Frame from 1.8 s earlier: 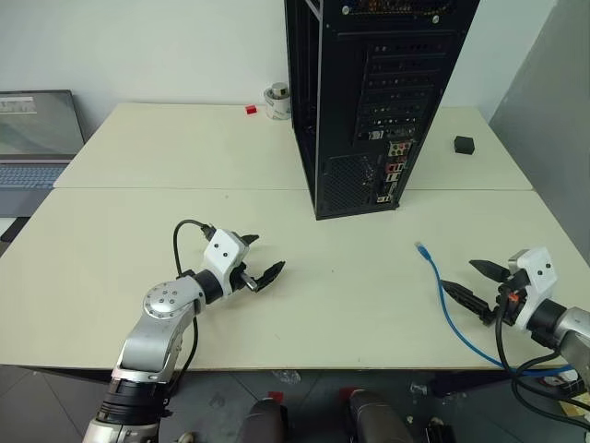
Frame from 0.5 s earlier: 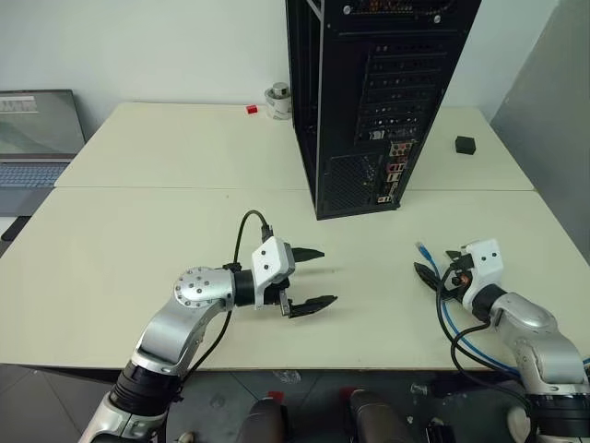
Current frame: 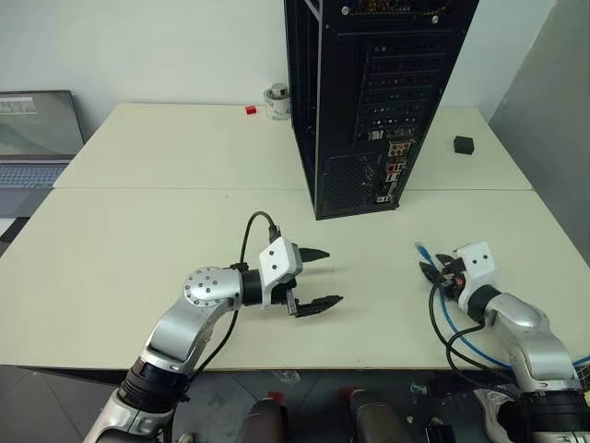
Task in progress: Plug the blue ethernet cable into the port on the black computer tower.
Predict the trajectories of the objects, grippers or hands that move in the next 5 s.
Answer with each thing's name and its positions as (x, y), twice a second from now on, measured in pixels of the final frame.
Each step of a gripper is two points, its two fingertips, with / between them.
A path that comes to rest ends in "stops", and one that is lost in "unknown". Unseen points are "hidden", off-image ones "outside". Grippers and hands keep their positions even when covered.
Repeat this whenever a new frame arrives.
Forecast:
blue ethernet cable: (474, 347) (473, 343) (453, 353) (445, 357) (443, 357) (444, 361) (444, 361) (443, 355) (441, 352) (438, 355) (438, 358)
left gripper: (330, 255)/(344, 297) (327, 254)/(340, 293) (335, 268)/(341, 311) (335, 279)/(338, 305) (334, 285)/(337, 300) (333, 291)/(335, 300) (335, 282)/(331, 294) (336, 267)/(329, 281) (336, 261)/(329, 276) (335, 261)/(328, 275) (333, 254)/(331, 277)
right gripper: (419, 261)/(435, 255) (419, 262)/(423, 258) (366, 284)/(369, 278) (351, 293)/(352, 285) (348, 295)/(349, 288) (358, 303)/(358, 282) (356, 295)/(363, 265) (340, 288)/(352, 262) (333, 283)/(341, 268) (333, 277)/(337, 269) (337, 272)/(341, 266)

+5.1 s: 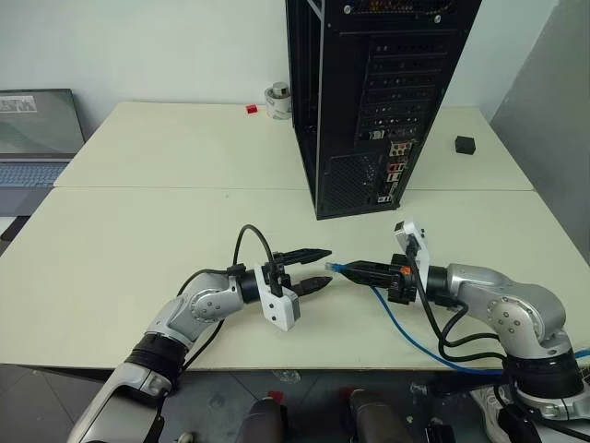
blue ethernet cable: (439, 358) (459, 326) (454, 314) (450, 303) (446, 296) (445, 295) (442, 294) stops
left gripper: (333, 252)/(333, 278) (329, 219)/(348, 256) (332, 205)/(354, 238) (334, 192)/(359, 220) stops
right gripper: (338, 271)/(342, 265) (390, 209)/(394, 203) (391, 197)/(395, 191) (392, 185)/(397, 180) (391, 179)/(396, 174) (390, 178)/(395, 174) (387, 178)/(393, 174) (383, 175)/(388, 171) stops

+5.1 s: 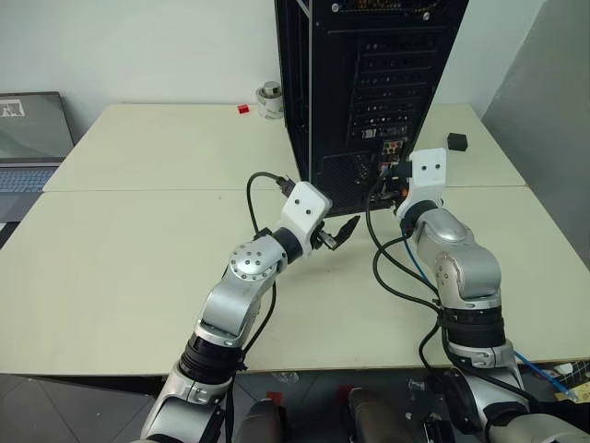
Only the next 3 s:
blue ethernet cable: (438, 293) (437, 293) (436, 291) (433, 289) (431, 288) (445, 300) (453, 306)
left gripper: (336, 188)/(360, 215) (336, 188)/(359, 215) (336, 188)/(359, 215) (336, 189)/(359, 216) (336, 189)/(360, 216) (319, 190)/(346, 218) (304, 187)/(335, 216)
right gripper: (382, 175)/(387, 171) (382, 176)/(387, 172) (381, 174)/(386, 169) (381, 172)/(386, 168) (380, 172)/(386, 167) (389, 181)/(415, 169) (402, 188)/(439, 170)

